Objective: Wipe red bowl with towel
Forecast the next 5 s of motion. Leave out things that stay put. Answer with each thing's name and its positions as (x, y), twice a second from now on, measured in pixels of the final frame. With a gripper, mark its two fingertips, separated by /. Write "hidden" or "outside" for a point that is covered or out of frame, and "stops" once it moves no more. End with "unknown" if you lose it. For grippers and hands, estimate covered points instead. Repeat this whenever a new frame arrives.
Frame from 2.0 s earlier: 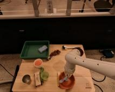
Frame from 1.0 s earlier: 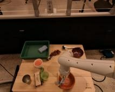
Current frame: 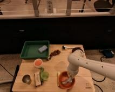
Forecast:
grey-blue towel: (68, 81) (62, 80) (62, 84) (68, 86) (66, 81) (60, 80) (62, 84) (67, 83) (66, 80) (61, 80) (63, 84)
robot's right gripper: (71, 78)/(70, 78) (64, 77)/(64, 77) (65, 83)/(64, 83) (72, 84)/(71, 84) (69, 78)/(68, 78) (62, 77)/(61, 77) (65, 83)/(64, 82) (71, 82)/(70, 82) (69, 77)/(69, 77) (63, 77)/(63, 77) (66, 82)/(65, 82)

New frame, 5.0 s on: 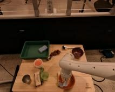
grey-blue towel: (63, 84) (69, 84) (68, 79) (66, 78) stops
robot's right gripper: (66, 82)/(65, 82) (72, 81)/(71, 81) (70, 76)/(70, 76) (69, 75)/(68, 75) stops

